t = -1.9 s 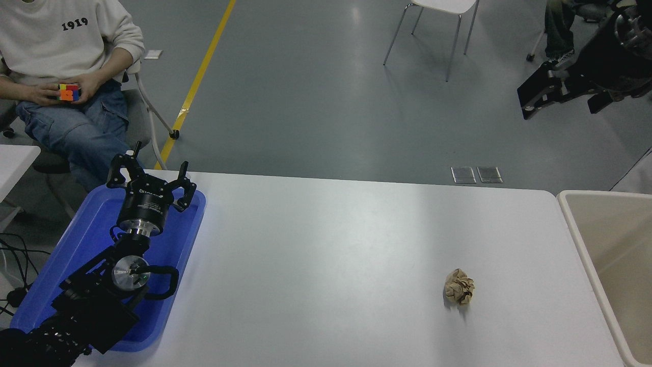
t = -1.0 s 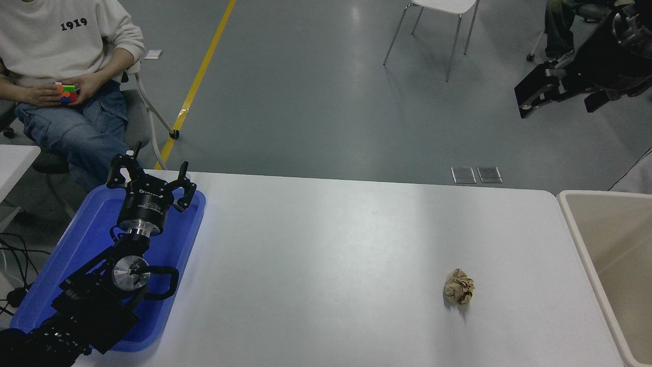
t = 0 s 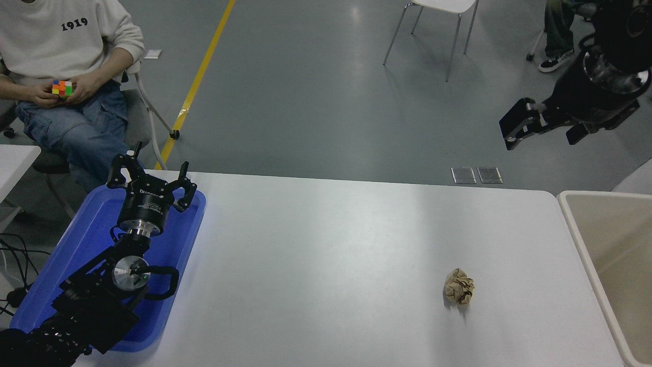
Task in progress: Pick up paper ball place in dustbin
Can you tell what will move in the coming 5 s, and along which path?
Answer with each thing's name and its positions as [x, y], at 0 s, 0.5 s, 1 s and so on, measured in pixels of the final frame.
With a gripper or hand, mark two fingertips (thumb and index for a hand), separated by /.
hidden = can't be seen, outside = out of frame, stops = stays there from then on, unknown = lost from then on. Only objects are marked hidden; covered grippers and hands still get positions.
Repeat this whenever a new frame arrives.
crumpled brown paper ball: [459, 288] [459, 288] [459, 288] [459, 288] [459, 288] [455, 290] [455, 292] [457, 296] [469, 294] [499, 276] [527, 232]
robot's right gripper: [512, 142]/[570, 138] [486, 199]/[535, 197] [469, 228]/[512, 228] [452, 255]/[491, 255] [441, 271]/[478, 271] [438, 278]/[471, 279] [447, 279]/[465, 280] [457, 285]/[457, 285] [471, 286]/[471, 286] [503, 268]/[503, 268] [532, 225]/[532, 225]

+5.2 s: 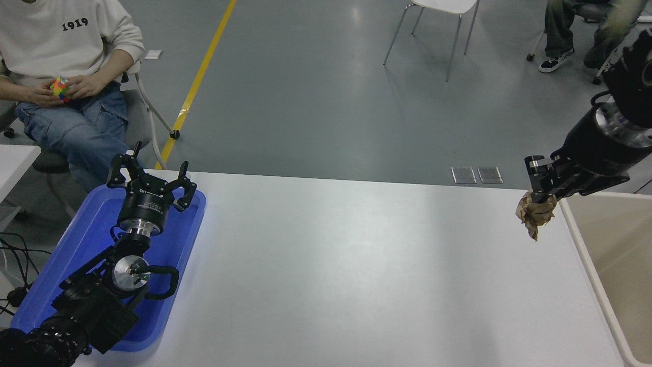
crumpled brown paper ball: [536, 211] [559, 159] [570, 146] [619, 162] hidden hidden hidden hidden hidden hidden [648, 282]
standing person's left hand: outside outside [593, 9]/[601, 30] [583, 7]/[591, 26] [583, 5]/[591, 24] [581, 6]/[589, 25] [579, 7]/[572, 31] [592, 5]/[599, 22] [600, 3]/[616, 17] [586, 3]/[596, 18] [585, 5]/[594, 21]
standing person's right hand: outside outside [594, 1]/[578, 11] [583, 0]/[567, 7] [583, 0]/[566, 7] [581, 0]/[564, 7] [578, 0]/[560, 4] [595, 0]/[581, 10] [608, 0]/[597, 5] [590, 0]/[575, 7] [589, 0]/[575, 11]
robot's right gripper: [541, 202]/[541, 202] [565, 148]/[565, 148] [578, 134]/[578, 134] [618, 145]/[618, 145] outside outside outside outside outside outside outside

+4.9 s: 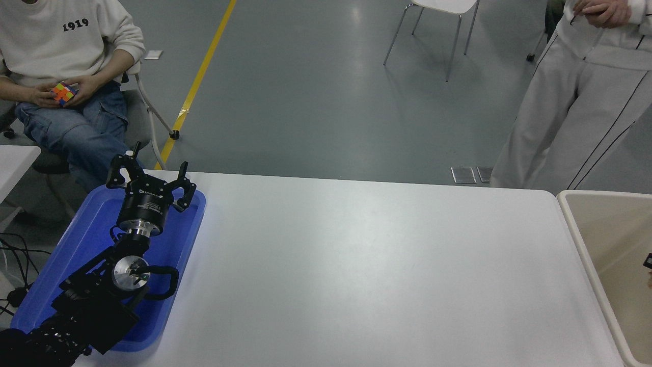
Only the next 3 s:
standing person's left hand: [585, 5]/[594, 20] [587, 6]/[594, 23] [585, 7]/[591, 25] [584, 8]/[591, 27] [585, 7]/[592, 27] [585, 9]/[590, 36] [583, 9]/[588, 36]
robot's right gripper: outside outside outside outside [618, 156]/[597, 193] [566, 152]/[530, 180] [554, 143]/[513, 165]

